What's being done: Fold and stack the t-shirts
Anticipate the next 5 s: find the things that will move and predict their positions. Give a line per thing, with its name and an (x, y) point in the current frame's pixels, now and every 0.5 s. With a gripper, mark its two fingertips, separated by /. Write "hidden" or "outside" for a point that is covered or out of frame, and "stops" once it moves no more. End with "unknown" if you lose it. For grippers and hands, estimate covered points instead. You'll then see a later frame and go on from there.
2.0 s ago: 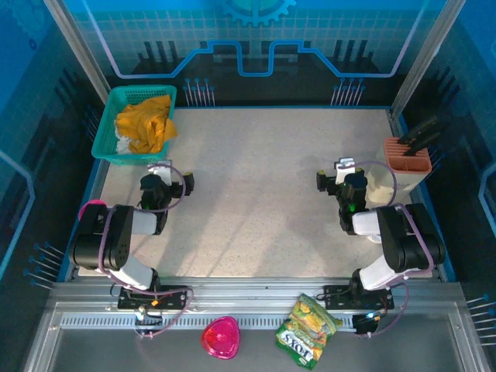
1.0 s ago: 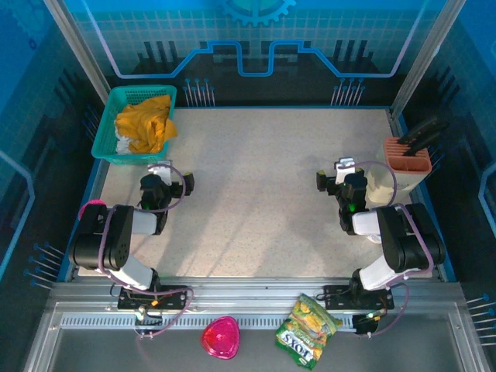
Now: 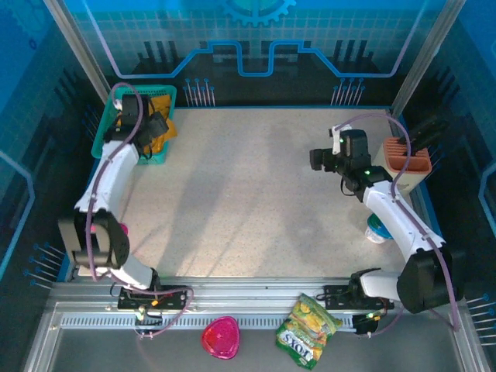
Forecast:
orange t-shirt: (145, 124) (145, 124) (145, 124) (150, 121) (171, 118) (198, 153) (233, 187) (243, 195) stops
robot's left gripper: (132, 128)/(152, 118) (138, 127)/(154, 119) (149, 123)/(149, 122) (139, 99)/(140, 99) (174, 81)/(174, 81) (229, 130)/(230, 130) (290, 193)/(290, 193) (259, 174)/(286, 178) (191, 181)/(213, 176) (196, 179)/(214, 173) (198, 186)/(207, 183)
robot's right gripper: (318, 149)/(346, 149) (309, 165)/(334, 163) (312, 168)/(329, 166) (314, 164)/(327, 162) (313, 160)/(329, 158) (313, 160)/(332, 159) (319, 164)/(340, 165) (306, 173)/(326, 174) (271, 206)/(287, 203) (295, 213)/(307, 214) (296, 210)/(297, 210)

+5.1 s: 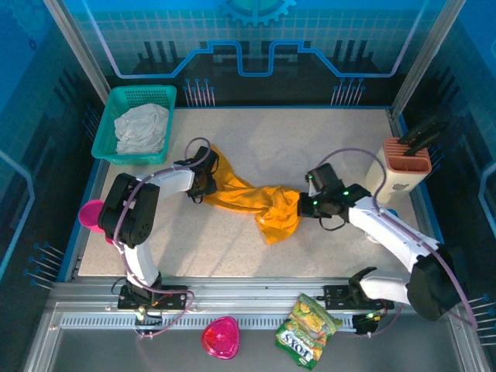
orange t-shirt: (244, 195) (253, 192) (253, 193) (253, 193) (250, 191) (235, 188) (231, 187) (240, 162) (252, 127) (258, 127) (256, 175)
robot's left gripper: (198, 186)/(206, 184) (180, 177)/(196, 173) (175, 181)/(195, 176) (194, 172)/(207, 169) (193, 148)/(194, 148) (180, 128)/(180, 127) (181, 130)/(181, 130) (181, 129)/(182, 129) (191, 68)/(192, 68) (173, 95)/(174, 95) (179, 191)/(182, 190)
robot's right gripper: (300, 205)/(301, 205) (322, 166)/(323, 166) (292, 187)/(311, 188) (294, 205)/(309, 206) (305, 194)/(324, 198) (313, 182)/(326, 188) (292, 173)/(303, 177) (297, 170)/(298, 171) (331, 59)/(332, 59) (348, 94)/(349, 94) (308, 206)/(309, 206)

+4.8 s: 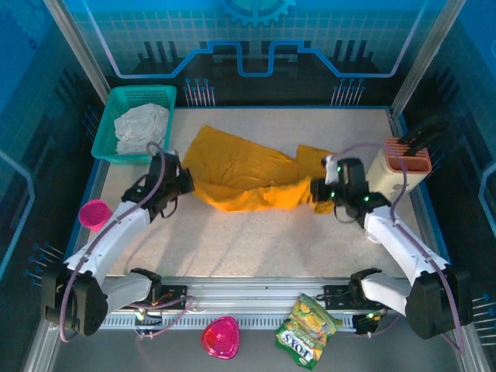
orange t-shirt: (254, 173) (259, 179) (260, 180) (260, 180) (260, 180) (260, 181) (260, 188) (260, 193) (263, 186) (266, 179) (273, 172)
robot's left gripper: (183, 172)/(184, 172) (160, 195)/(185, 183) (162, 187)/(188, 176) (162, 188)/(188, 178) (162, 188)/(188, 177) (161, 190)/(187, 179) (161, 191)/(187, 180) (162, 195)/(189, 185) (155, 190)/(183, 180) (150, 176)/(179, 165) (153, 180)/(182, 170)
robot's right gripper: (313, 181)/(313, 181) (299, 227)/(308, 230) (302, 198)/(320, 202) (278, 179)/(289, 181) (273, 185)/(274, 185) (265, 186)/(266, 186) (247, 238)/(254, 236) (302, 183)/(310, 185) (311, 177)/(312, 177) (316, 155)/(317, 155) (319, 139)/(320, 140)

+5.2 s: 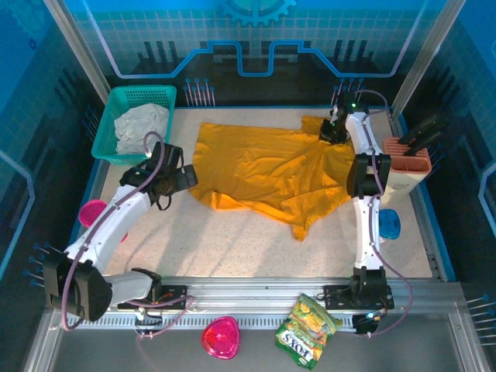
orange t-shirt: (276, 169) (276, 169) (276, 169) (275, 170) (269, 176) (262, 183) (262, 183) (262, 182) (262, 179) stops
robot's left gripper: (158, 179)/(185, 170) (197, 181)/(219, 176) (200, 188)/(219, 184) (208, 185)/(209, 185) (190, 212)/(194, 211) (170, 226)/(190, 217) (189, 189)/(208, 183) (212, 175)/(228, 172) (210, 165)/(224, 162) (203, 163)/(217, 160) (197, 166)/(213, 163)
robot's right gripper: (322, 138)/(323, 139) (318, 124)/(327, 128) (303, 177)/(310, 180) (287, 197)/(292, 199) (278, 205)/(282, 207) (278, 212)/(284, 213) (276, 212)/(282, 211) (279, 212)/(279, 212) (302, 209)/(303, 209) (339, 246)/(340, 246) (327, 230)/(341, 236)

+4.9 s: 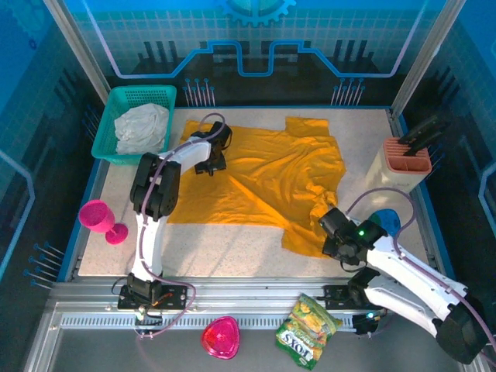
orange t-shirt: (259, 179) (259, 179) (259, 179) (263, 178) (268, 175) (269, 174) (270, 176) (272, 177) (270, 185) (267, 189) (267, 190)
robot's left gripper: (201, 164)/(215, 161) (202, 152)/(224, 150) (199, 187)/(221, 185) (200, 194)/(221, 192) (196, 197)/(218, 196) (188, 193)/(210, 191) (185, 195)/(206, 191) (195, 194)/(208, 191) (193, 207)/(207, 204) (182, 217)/(202, 212) (180, 199)/(204, 193)
robot's right gripper: (329, 245)/(342, 251) (337, 201)/(339, 201) (336, 175)/(336, 175) (338, 163)/(339, 164) (337, 148)/(338, 148) (344, 143)/(345, 143) (324, 196)/(325, 196) (324, 204)/(325, 204) (330, 221)/(330, 221) (327, 229)/(335, 232) (322, 241)/(331, 243)

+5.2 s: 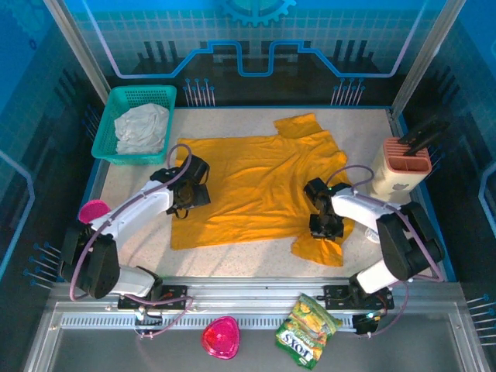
robot's left gripper: (175, 199)/(199, 192) (171, 195)/(194, 189) (190, 160)/(211, 155) (182, 148)/(201, 142) (185, 135)/(202, 130) (182, 139)/(194, 135) (187, 139)/(193, 137) (202, 151)/(202, 151) (196, 151)/(196, 151) (199, 146)/(199, 146) (199, 154)/(199, 154)
robot's right gripper: (320, 236)/(325, 237) (312, 219)/(318, 220) (312, 175)/(322, 177) (306, 145)/(310, 146) (322, 151)/(324, 153) (322, 152)/(324, 153) (320, 156)/(322, 157) (320, 162)/(322, 163) (318, 143)/(329, 148) (320, 136)/(331, 140) (324, 152)/(324, 153)

